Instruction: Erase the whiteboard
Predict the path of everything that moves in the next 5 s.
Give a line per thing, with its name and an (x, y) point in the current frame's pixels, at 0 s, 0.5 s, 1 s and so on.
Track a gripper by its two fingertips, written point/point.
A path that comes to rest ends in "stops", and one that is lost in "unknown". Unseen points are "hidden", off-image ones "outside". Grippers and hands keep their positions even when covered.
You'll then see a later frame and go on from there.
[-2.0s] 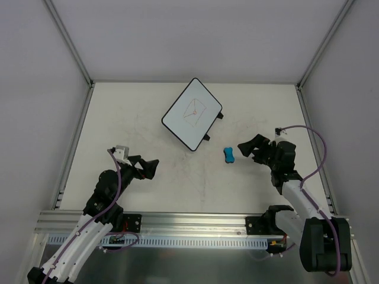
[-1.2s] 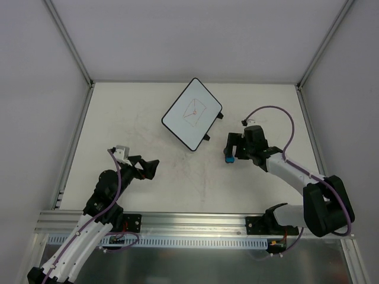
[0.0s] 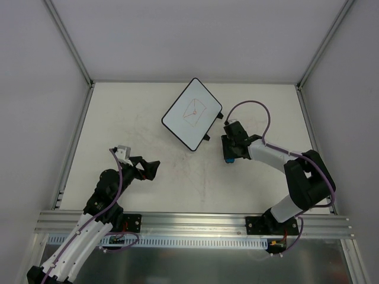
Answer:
blue bone-shaped eraser: (229, 155) (228, 154) (227, 155) (208, 124) (192, 98) (191, 99) (190, 101) (189, 99) (190, 99) (190, 99) (193, 98)
robot's left gripper: (142, 156)/(159, 161) (142, 157)/(159, 161) (142, 157)/(159, 161) (147, 152)/(163, 155) (155, 135)/(170, 137) (160, 126)/(175, 127) (166, 122)/(177, 122) (169, 122)/(176, 122) (171, 125)/(174, 124) (176, 124)/(176, 124) (176, 124)/(176, 124)
robot's right gripper: (226, 155)/(233, 154) (226, 154)/(231, 154) (225, 155)/(230, 154) (208, 124)/(213, 123) (190, 98)/(195, 98) stops

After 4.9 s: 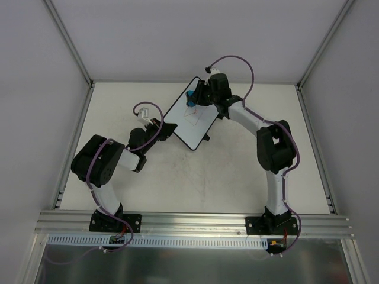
blue bone-shaped eraser: (191, 98) (200, 98) (208, 102) (194, 103) (181, 104) (187, 105) (204, 109) (207, 110) (192, 113) (182, 115) (180, 116)
robot's right gripper: (190, 99)/(194, 99) (200, 98)/(204, 100) (208, 101)/(211, 103) (200, 101)/(204, 102) (178, 106)/(182, 105) (180, 105)/(184, 105) (205, 109)/(208, 111) (207, 110)/(210, 112) (191, 113)/(194, 114) (180, 117)/(184, 116) (178, 117)/(182, 117)

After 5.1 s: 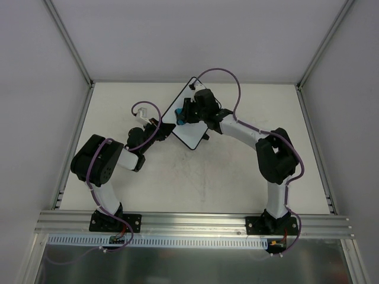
blue bone-shaped eraser: (180, 117) (197, 118) (205, 118) (215, 118) (223, 114) (227, 136) (227, 141) stops
robot's left gripper: (175, 124)/(175, 124) (175, 124)/(175, 124) (175, 124)/(175, 124) (175, 124)/(175, 124) (175, 124)/(176, 124) (175, 124)/(176, 124) (175, 124)/(176, 124) (175, 124)/(176, 124) (172, 127)/(179, 125) (167, 127)/(178, 126) (153, 132)/(166, 131)
robot's right gripper: (180, 117)/(184, 117) (197, 118)/(200, 120) (203, 117)/(205, 120) (217, 118)/(219, 120) (223, 108)/(227, 110) (226, 135)/(230, 135) (226, 141)/(230, 141) (222, 144)/(238, 143) (224, 144)/(240, 143) (227, 141)/(244, 141) (228, 134)/(249, 135)

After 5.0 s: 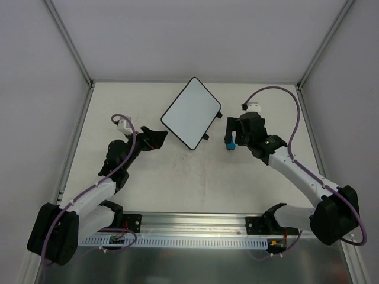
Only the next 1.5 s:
robot's left gripper: (153, 132)/(166, 131) (139, 149)/(157, 146) (129, 153)/(148, 150) (128, 154)/(147, 152)
robot's right gripper: (228, 134)/(249, 135) (240, 142)/(261, 141) (244, 155)/(265, 155) (244, 152)/(265, 152)

